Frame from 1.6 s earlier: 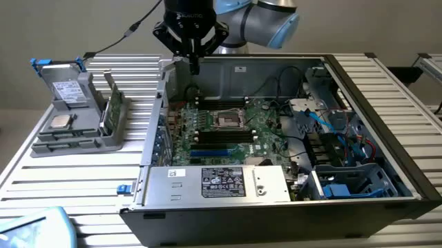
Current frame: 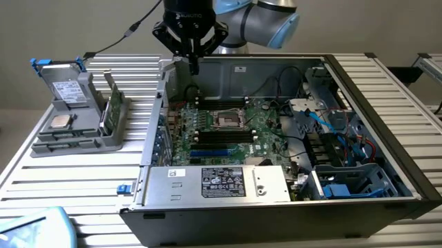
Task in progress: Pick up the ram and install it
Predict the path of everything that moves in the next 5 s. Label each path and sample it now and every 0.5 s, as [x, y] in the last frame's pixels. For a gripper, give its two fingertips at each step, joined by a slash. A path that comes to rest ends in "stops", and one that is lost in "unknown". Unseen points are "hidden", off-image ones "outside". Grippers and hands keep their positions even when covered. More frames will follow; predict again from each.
gripper: [195, 71]/[195, 71] [186, 71]/[185, 71] [174, 71]/[174, 71] [163, 71]/[162, 71] [151, 71]/[150, 71] [139, 71]/[139, 71] [127, 71]/[127, 71] [115, 71]/[115, 71] [103, 71]/[103, 71] [91, 71]/[91, 71] [78, 72]/[77, 72]

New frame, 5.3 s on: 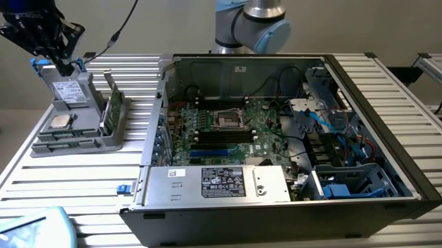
gripper: [69, 72]/[69, 72] [55, 72]/[55, 72] [43, 73]/[43, 73] [37, 76]/[36, 76] [33, 81]/[33, 81] stops

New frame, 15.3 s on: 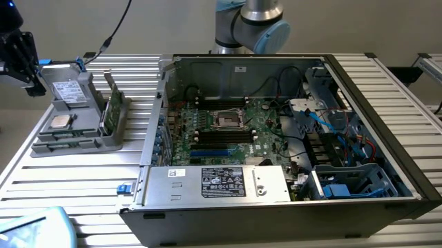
gripper: [38, 93]/[38, 93] [39, 91]/[38, 94] [40, 90]/[37, 97] [42, 93]/[39, 100] [44, 97]/[41, 104] [46, 100]/[43, 107] [47, 103]/[44, 111] [48, 107]/[45, 114] [49, 110]/[46, 117] [51, 113]/[47, 120] [53, 116]/[49, 123]

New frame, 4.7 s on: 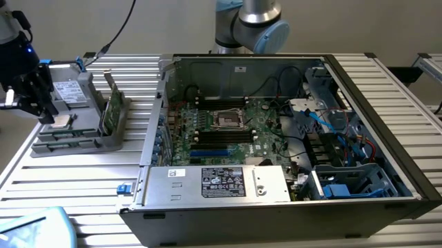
gripper: [52, 114]/[48, 121] [54, 117]/[50, 124] [56, 120]/[52, 127] [58, 122]/[54, 129] [60, 125]/[56, 132] [62, 127]/[58, 134] [64, 129]/[61, 136] [66, 131]/[62, 138] [67, 133]/[63, 140] [68, 136]/[65, 143] [70, 138]/[67, 145]

